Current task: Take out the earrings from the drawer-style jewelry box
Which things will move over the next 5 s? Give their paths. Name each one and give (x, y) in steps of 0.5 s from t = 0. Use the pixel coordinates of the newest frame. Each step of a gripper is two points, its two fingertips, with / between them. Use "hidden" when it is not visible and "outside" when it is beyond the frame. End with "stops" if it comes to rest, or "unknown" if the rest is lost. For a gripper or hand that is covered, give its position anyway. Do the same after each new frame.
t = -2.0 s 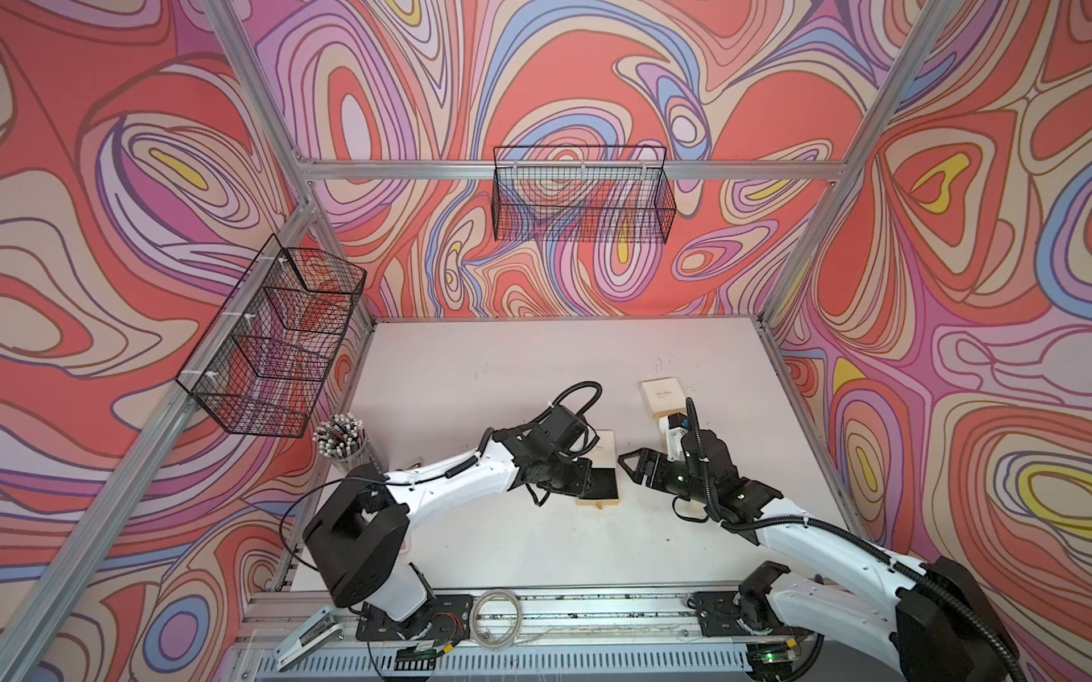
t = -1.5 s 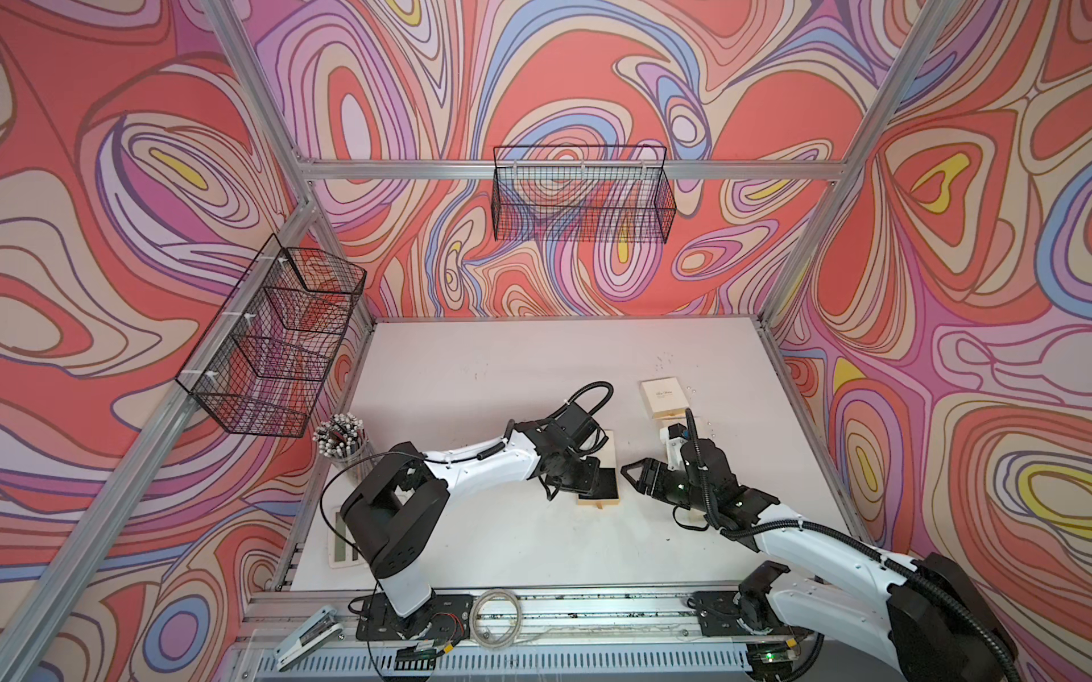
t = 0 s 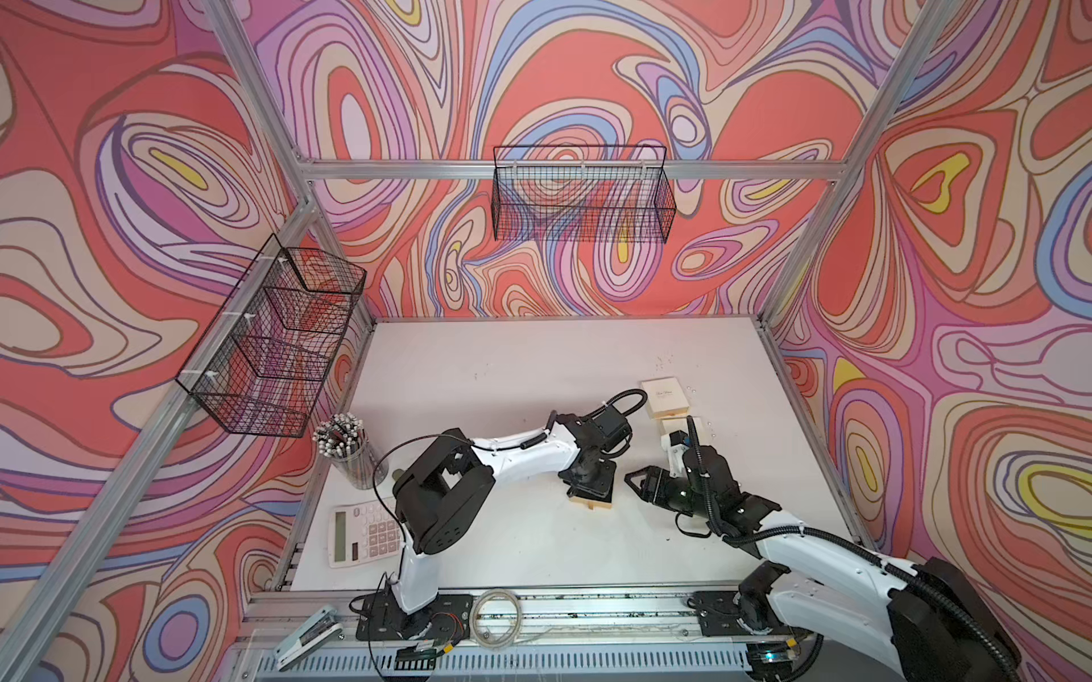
right gripper: (625, 476)/(642, 496) (626, 477)/(643, 500) (626, 479)/(643, 501) (625, 480)/(642, 501) (625, 481)/(642, 501) (625, 483)/(640, 503) (621, 483)/(638, 503) (620, 482)/(632, 503) (620, 481)/(627, 503) stops

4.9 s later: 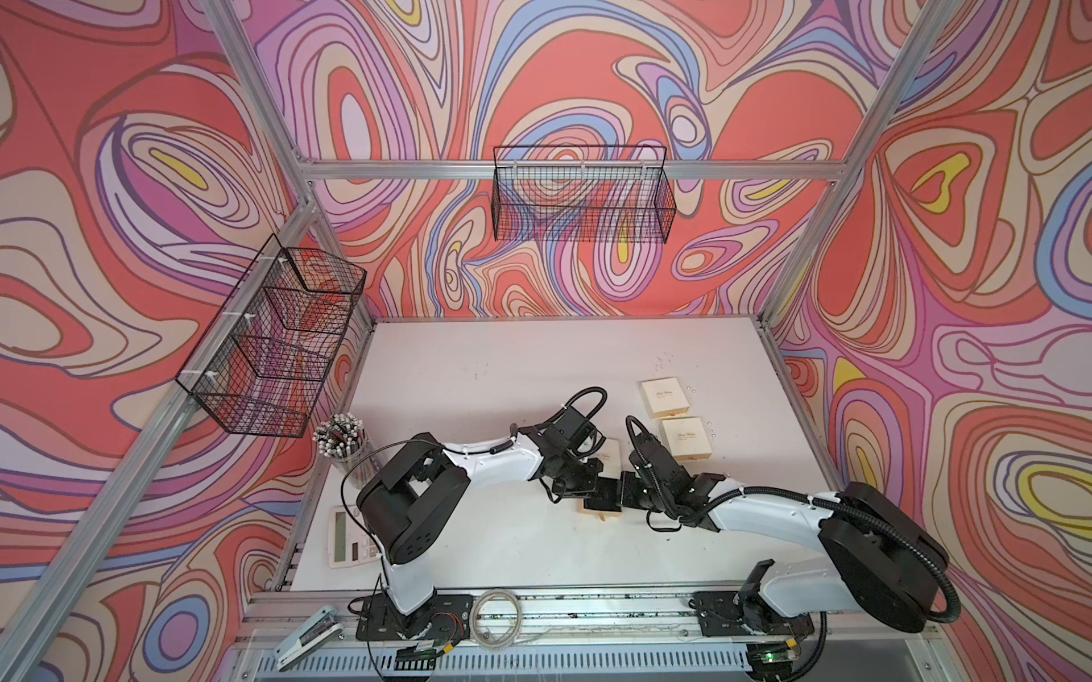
left gripper: (597, 494)/(601, 488) (597, 494)/(601, 488) (595, 494)/(599, 488) (594, 494)/(597, 488) (592, 494)/(595, 488) (590, 496)/(594, 489) (590, 497)/(594, 490) (595, 499)/(598, 492) (595, 497)/(598, 485) (576, 481)/(579, 463) (542, 449)/(544, 440)

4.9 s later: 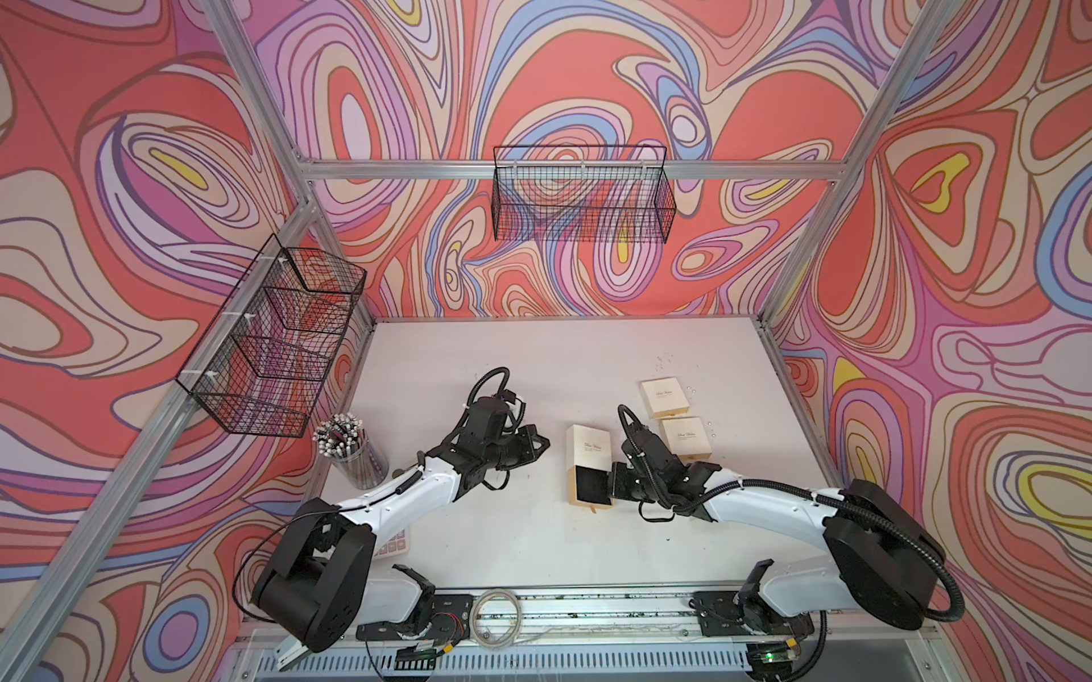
left gripper: (546, 448)/(548, 440) (532, 450)/(533, 441) (523, 439)/(524, 430) (519, 433)/(521, 426) (520, 430)/(522, 423) (519, 424)/(521, 415) (533, 463)/(534, 451) (556, 516)/(560, 498) (571, 535)/(576, 512) (580, 523)/(587, 495) (585, 509)/(593, 476)
right gripper: (611, 471)/(611, 494) (606, 471)/(608, 493) (591, 464)/(603, 486) (590, 464)/(602, 486) (590, 464)/(602, 486) (584, 458)/(596, 478) (571, 439)/(582, 457) (568, 430)/(578, 445) (566, 427)/(576, 442) (568, 429)/(577, 445) (575, 431)/(583, 449)

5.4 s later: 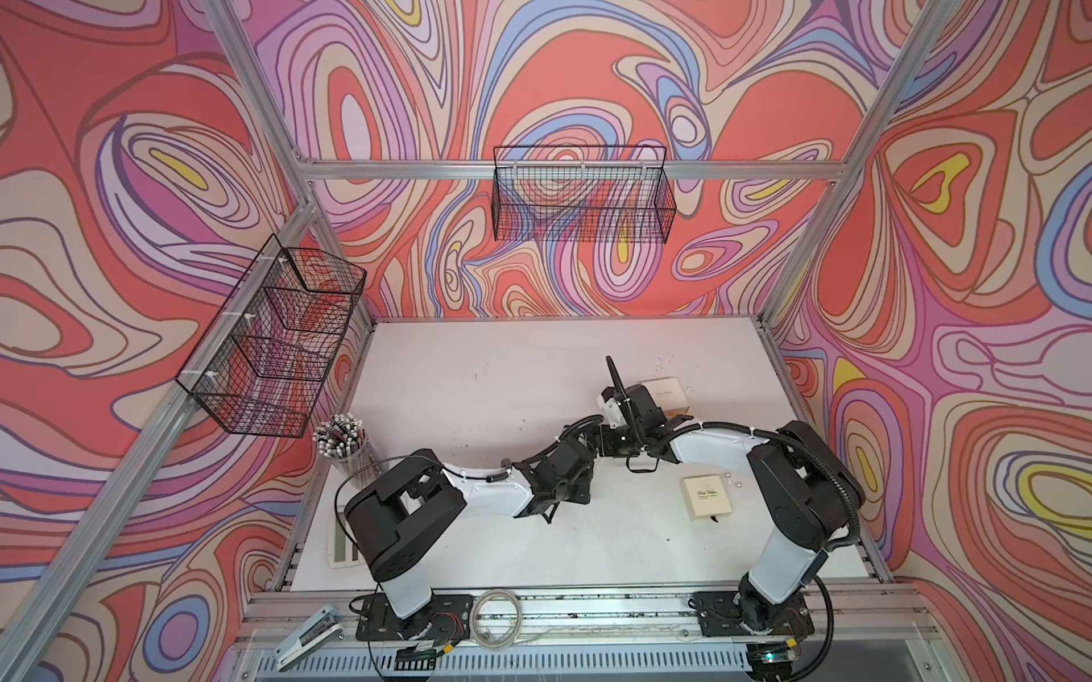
cream drawer-style jewelry box: (578, 457) (580, 458) (583, 458) (585, 460) (575, 455) (556, 435) (549, 422) stops
left gripper: (587, 496)/(594, 460) (590, 492)/(600, 461) (594, 488)/(608, 462) (594, 481)/(610, 459) (586, 467)/(603, 460) (566, 442)/(586, 444) (558, 428)/(580, 428) (567, 424)/(577, 408) (500, 423)/(532, 402) (415, 428)/(478, 415) (397, 434)/(459, 423)
right gripper: (584, 433)/(590, 454) (595, 424)/(603, 446) (610, 414)/(620, 437) (619, 418)/(628, 442) (618, 428)/(630, 450) (616, 431)/(630, 453) (615, 431)/(629, 455) (614, 427)/(627, 451) (645, 408)/(646, 435) (687, 400)/(676, 428) (700, 411)/(691, 437)

